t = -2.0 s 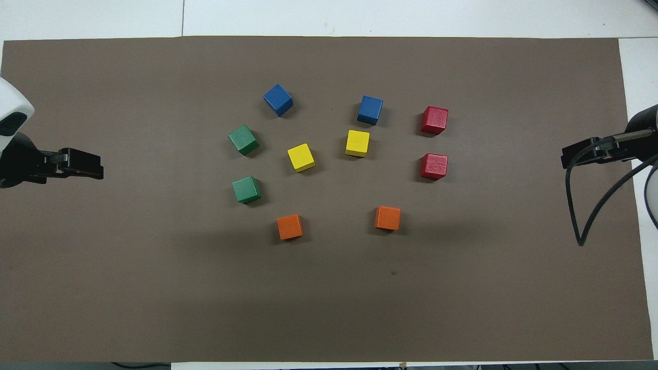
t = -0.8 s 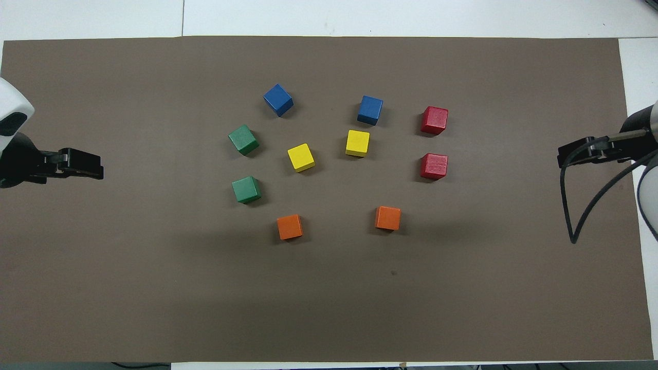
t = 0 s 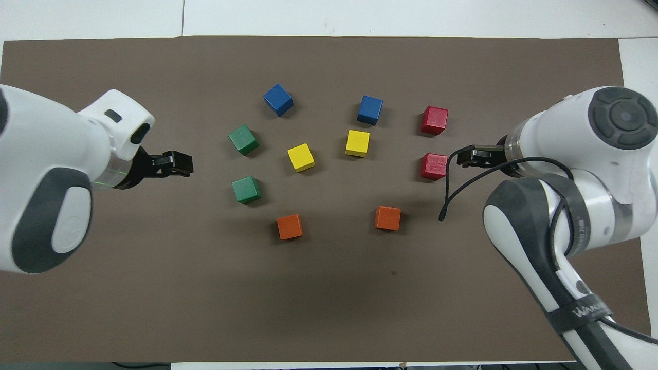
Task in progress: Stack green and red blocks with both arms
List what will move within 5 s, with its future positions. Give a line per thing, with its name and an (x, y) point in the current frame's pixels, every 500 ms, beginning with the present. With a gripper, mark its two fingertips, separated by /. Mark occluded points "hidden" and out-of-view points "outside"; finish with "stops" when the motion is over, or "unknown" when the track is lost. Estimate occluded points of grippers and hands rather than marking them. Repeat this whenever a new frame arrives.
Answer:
green block: (246, 190) (246, 190) (246, 190) (246, 190) (226, 184) (141, 167) (128, 171) (133, 174) stops
red block: (434, 166) (434, 166) (434, 166) (434, 166) (433, 167) (440, 167) (486, 168) (531, 173) (526, 173) (523, 172) hidden
robot's left gripper: (182, 169)/(135, 177) (243, 181)/(205, 188) (262, 181)/(226, 189) (266, 179)/(232, 191) (255, 179)/(235, 187) (139, 164)/(117, 164) (143, 170)/(123, 167) (146, 172)/(125, 170) (135, 156)/(96, 157) (201, 129)/(164, 148) (243, 111)/(212, 130)
robot's right gripper: (511, 167)/(467, 162) (477, 168)/(438, 161) (464, 166)/(427, 157) (453, 166)/(419, 158) (446, 168)/(415, 161) (440, 168)/(420, 163) (506, 164)/(484, 163) (542, 173)/(521, 173) (534, 174)/(514, 171) (540, 176)/(504, 171) (524, 145)/(482, 141)

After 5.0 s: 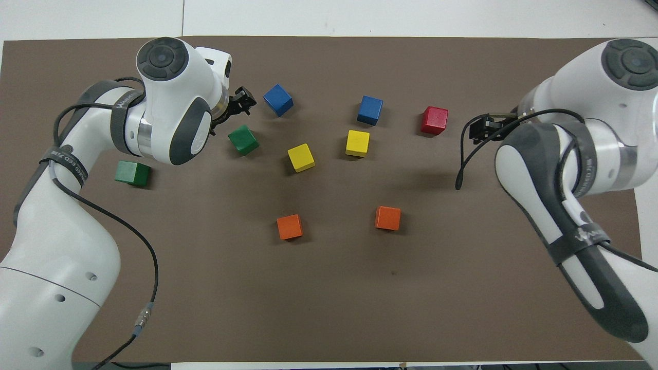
green block: (244, 140) (244, 140) (244, 140) (244, 140) (244, 140) (233, 138) (182, 138) (107, 146) (114, 160) (115, 164) (117, 168)
red block: (434, 120) (434, 120) (434, 120) (434, 120) (434, 120) hidden (524, 152) (533, 165) stops
robot's left gripper: (244, 110)/(213, 129) (260, 113)/(228, 131) (257, 113)/(225, 130) (255, 118)/(222, 135) (255, 117)/(228, 140) (254, 138)/(236, 153) (174, 131)/(151, 138) (123, 154)/(100, 151) (127, 168)/(106, 165) (129, 173)/(107, 170) (131, 176)/(107, 172)
robot's right gripper: (517, 143)/(475, 139) (464, 126)/(427, 118) (456, 123)/(421, 116) (452, 119)/(418, 111) (444, 118)/(425, 114) (479, 122)/(457, 119) (549, 152)/(525, 149) (544, 158)/(522, 155) (542, 163)/(520, 160) (547, 166)/(518, 163) (554, 163)/(515, 158)

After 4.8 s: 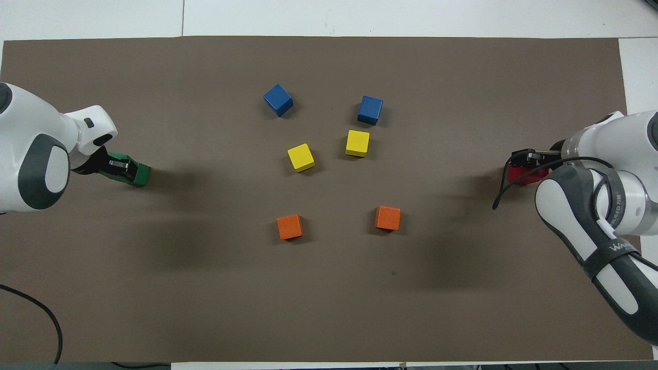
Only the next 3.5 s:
robot's left gripper: (130, 175)/(109, 172) (136, 177)/(99, 172) (122, 160)/(81, 153) (80, 177)/(29, 171) (85, 180)/(32, 178) (89, 165)/(38, 165) (86, 170)/(34, 170) (86, 171)/(34, 171)
robot's right gripper: (553, 168)/(515, 163) (562, 154)/(518, 152) (601, 166)/(549, 169) (620, 178)/(565, 181) (626, 180)/(572, 182) stops

